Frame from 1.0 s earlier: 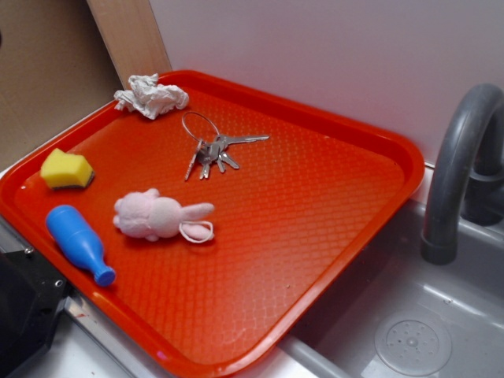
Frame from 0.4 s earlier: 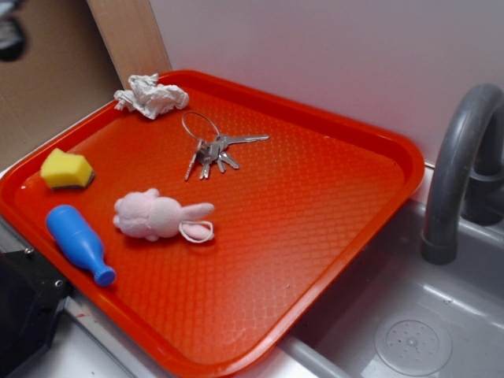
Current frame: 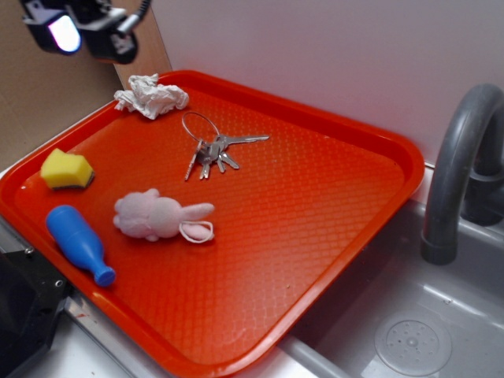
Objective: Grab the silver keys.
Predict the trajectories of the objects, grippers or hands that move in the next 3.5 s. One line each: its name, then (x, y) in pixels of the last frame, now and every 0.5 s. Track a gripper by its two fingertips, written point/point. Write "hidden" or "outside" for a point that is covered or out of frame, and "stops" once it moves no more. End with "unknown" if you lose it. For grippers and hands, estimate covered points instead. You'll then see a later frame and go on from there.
silver keys on a ring: (215, 148) (215, 148) (215, 148) (216, 148) (220, 145) (222, 144) (217, 146) (122, 94)
robot's right gripper: (71, 51)/(116, 57) (98, 68)/(149, 65) (120, 96)/(165, 79) (167, 135)/(211, 124) (196, 132)/(216, 127) (205, 131)/(217, 128) (202, 120)/(213, 118) (110, 42)/(118, 45)

